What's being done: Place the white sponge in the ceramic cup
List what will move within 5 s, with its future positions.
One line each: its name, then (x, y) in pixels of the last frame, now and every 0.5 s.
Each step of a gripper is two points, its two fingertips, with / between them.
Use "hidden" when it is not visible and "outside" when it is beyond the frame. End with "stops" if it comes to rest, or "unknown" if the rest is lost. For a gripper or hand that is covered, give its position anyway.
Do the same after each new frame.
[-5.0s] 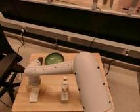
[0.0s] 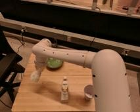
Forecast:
white sponge: (36, 76) (39, 75) (41, 74) (44, 73) (46, 71) (49, 70) (52, 69) (54, 68) (57, 67) (60, 66) (62, 65)
robot's right gripper: (41, 71)/(40, 71) (45, 70)/(44, 70) (49, 69)/(48, 68) (51, 67)/(50, 67) (54, 66)/(53, 66) (57, 65)/(56, 64) (59, 63)/(59, 63) (62, 63)/(61, 62) (63, 62)/(63, 62) (66, 62)/(65, 61) (68, 62)/(67, 62)

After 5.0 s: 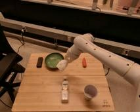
white sponge: (62, 65) (64, 66) (66, 67) (68, 68) (70, 69) (73, 70) (75, 71) (77, 72) (79, 73) (81, 74) (83, 75)
robot's right gripper: (68, 62)/(67, 62) (70, 63)/(69, 62) (72, 63)/(72, 63) (74, 64)/(73, 63) (77, 64)/(76, 64) (79, 65)/(79, 64) (81, 65)/(80, 65) (83, 67)/(82, 66) (85, 69)/(85, 68) (87, 71)/(86, 70) (88, 72)/(87, 71)

